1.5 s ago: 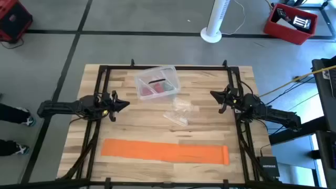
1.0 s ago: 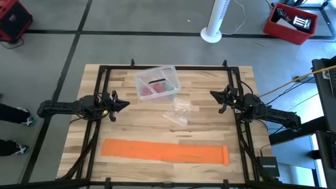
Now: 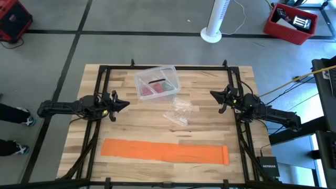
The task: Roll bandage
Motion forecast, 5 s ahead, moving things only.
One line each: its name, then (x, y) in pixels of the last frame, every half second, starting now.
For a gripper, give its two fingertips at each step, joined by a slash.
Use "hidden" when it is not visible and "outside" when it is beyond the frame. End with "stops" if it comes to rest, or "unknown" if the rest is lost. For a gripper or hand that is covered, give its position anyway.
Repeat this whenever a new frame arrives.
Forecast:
orange bandage: (165, 151) (165, 151) (165, 151) (165, 151) (165, 151) (165, 151) (165, 151) (165, 151) (165, 151) (163, 149) (158, 145)
robot's left gripper: (130, 104)/(130, 104) (130, 104)/(130, 104) (130, 104)/(130, 104) (128, 101)/(128, 102) (128, 101)/(128, 102) (130, 103)/(130, 103) (130, 103)/(130, 103) (130, 103)/(130, 103) (130, 102)/(130, 102) (129, 102)/(129, 102) (144, 105)/(144, 105)
robot's right gripper: (210, 92)/(210, 92) (210, 92)/(210, 92) (210, 95)/(210, 95) (217, 95)/(216, 95) (204, 107)/(204, 107) (205, 141)/(205, 141) (221, 155)/(225, 150) (223, 159)/(230, 155) (223, 159)/(229, 156) (205, 137)/(205, 136) (189, 110)/(189, 108)

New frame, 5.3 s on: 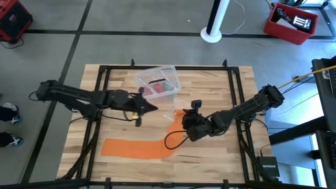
orange bandage: (155, 143) (155, 143) (155, 143) (155, 143) (154, 141) (155, 134) (156, 118) (158, 120) (159, 120) (162, 119) (169, 115)
robot's left gripper: (158, 109)/(158, 109) (172, 112)/(172, 117) (173, 110)/(174, 115) (175, 113)/(175, 116) (173, 111)/(173, 111) (168, 99)/(168, 99) (169, 82)/(169, 82) (169, 90)/(169, 90) (169, 88)/(169, 88) (170, 88)/(170, 88) (168, 78)/(168, 78)
robot's right gripper: (183, 112)/(183, 110) (181, 113)/(182, 112) (181, 115)/(181, 113) (179, 115)/(179, 114) (184, 118)/(185, 111) (196, 116)/(198, 106) (191, 108)/(193, 99) (183, 108)/(184, 98) (177, 118)/(177, 108) (169, 115)/(170, 106) (175, 128)/(175, 127)

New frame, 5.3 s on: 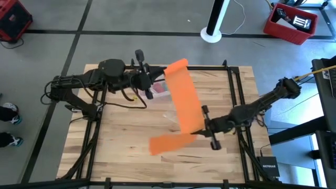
orange bandage: (181, 110) (197, 121) (193, 115) (186, 106) (187, 104) (189, 107) (189, 106) (184, 111) (181, 121) (182, 120) (180, 135)
robot's left gripper: (166, 69)/(166, 70) (171, 96)/(171, 96) (177, 126)/(177, 126) (176, 131)/(176, 131) (175, 126)/(175, 126) (174, 122)/(174, 122) (175, 129)/(175, 129) (174, 136)/(174, 136) (174, 137)/(174, 137) (175, 135)/(175, 135) (175, 132)/(175, 133)
robot's right gripper: (191, 134)/(191, 133) (208, 131)/(208, 130) (197, 87)/(197, 87) (187, 74)/(187, 74) (194, 73)/(194, 73) (196, 85)/(196, 85) (195, 79)/(195, 79) (184, 83)/(187, 79) (179, 107)/(182, 98) (183, 106)/(186, 97) (196, 115)/(197, 106)

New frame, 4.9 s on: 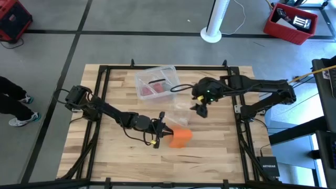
orange bandage: (180, 136) (181, 129) (182, 126) (182, 126) (182, 126) (183, 123) (184, 118) (185, 113) (184, 111) (183, 111) (181, 113)
robot's left gripper: (175, 134)/(175, 134) (176, 125)/(176, 125) (176, 123)/(176, 123) (176, 122)/(176, 123) (176, 123)/(176, 123) (176, 123)/(176, 123) (175, 125)/(175, 125) (172, 134)/(172, 134) (170, 118)/(170, 118) stops
robot's right gripper: (191, 110)/(192, 101) (197, 129)/(197, 119) (192, 137)/(191, 129) (189, 133)/(189, 129) (190, 130)/(191, 127) (188, 133)/(188, 132) (191, 115)/(191, 114) (189, 87)/(190, 85) (193, 104)/(195, 94) (196, 94)/(201, 84) (203, 114)/(206, 106)

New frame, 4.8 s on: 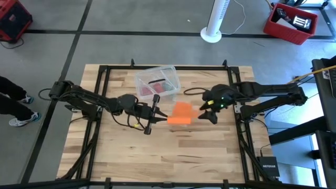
orange bandage: (182, 113) (181, 112) (180, 111) (179, 105) (178, 99) (177, 96) (176, 93) (175, 83) (176, 89) (177, 98) (177, 104)
robot's left gripper: (171, 119)/(170, 119) (166, 104)/(166, 105) (164, 97)/(164, 97) (165, 86)/(165, 87) (164, 75)/(164, 76) (164, 74)/(164, 75) (163, 72)/(163, 72) (158, 55)/(158, 56) (159, 59)/(159, 60) (161, 85)/(161, 85) (157, 90)/(157, 91)
robot's right gripper: (198, 118)/(200, 110) (200, 113)/(200, 103) (192, 112)/(194, 102) (183, 112)/(186, 102) (182, 112)/(185, 103) (183, 113)/(185, 104) (183, 113)/(186, 104) (184, 113)/(186, 104) (184, 114)/(187, 105) (184, 111)/(186, 101) (184, 114)/(185, 104)

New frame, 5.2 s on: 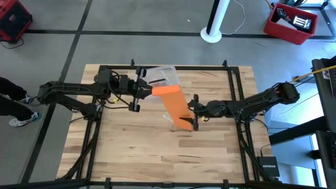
orange bandage: (176, 105) (175, 104) (177, 99) (183, 114) (187, 123) (185, 105) (181, 107) (177, 118) (174, 127) (174, 126) (176, 120)
robot's left gripper: (157, 91)/(157, 91) (158, 88)/(158, 89) (159, 75)/(159, 75) (164, 84)/(164, 84) (173, 108)/(173, 108) (171, 130)/(171, 130) (170, 137)/(170, 137) (171, 135)/(171, 135) (170, 137)/(170, 137) (171, 132)/(171, 132) (172, 112)/(172, 112)
robot's right gripper: (179, 118)/(180, 107) (179, 119)/(179, 118) (181, 136)/(181, 136) (187, 142)/(187, 142) (186, 120)/(186, 120) (185, 76)/(185, 76) (177, 73)/(177, 73) (172, 99)/(174, 94) (174, 108)/(179, 101) (183, 114)/(185, 106) (195, 120)/(197, 107)

